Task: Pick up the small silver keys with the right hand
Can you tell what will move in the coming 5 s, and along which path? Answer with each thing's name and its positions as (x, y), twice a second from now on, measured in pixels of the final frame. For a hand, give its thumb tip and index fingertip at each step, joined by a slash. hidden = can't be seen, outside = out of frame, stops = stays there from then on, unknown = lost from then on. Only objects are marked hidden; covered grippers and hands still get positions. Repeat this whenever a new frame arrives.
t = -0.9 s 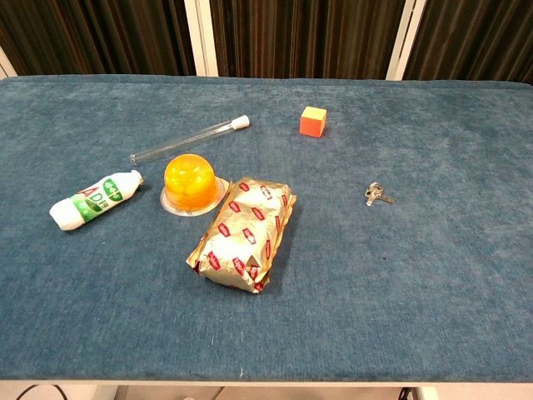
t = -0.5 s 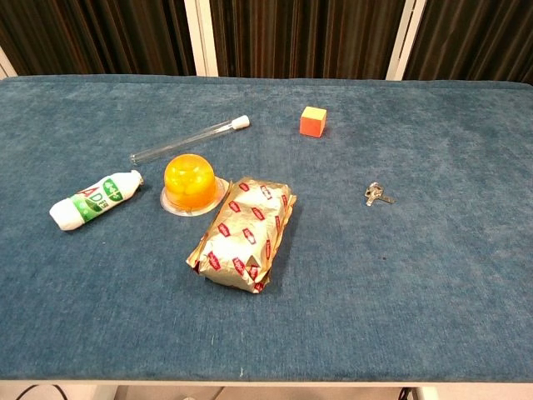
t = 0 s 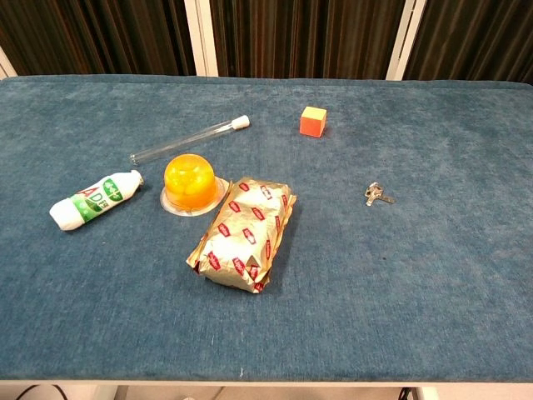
small silver keys: (376, 194) (376, 194) (376, 194) (376, 194) (376, 194) (376, 194) (376, 194) (374, 193) (374, 187) (359, 154) (350, 135)
right robot hand: outside (531, 169)/(505, 130) (482, 181)/(454, 148) (420, 189)/(399, 167) (392, 189)/(379, 175) (378, 189)/(373, 180) (371, 188)/(372, 183) (370, 187)/(373, 184) (370, 186)/(376, 182) (354, 152)/(360, 147) (344, 132)/(351, 127)

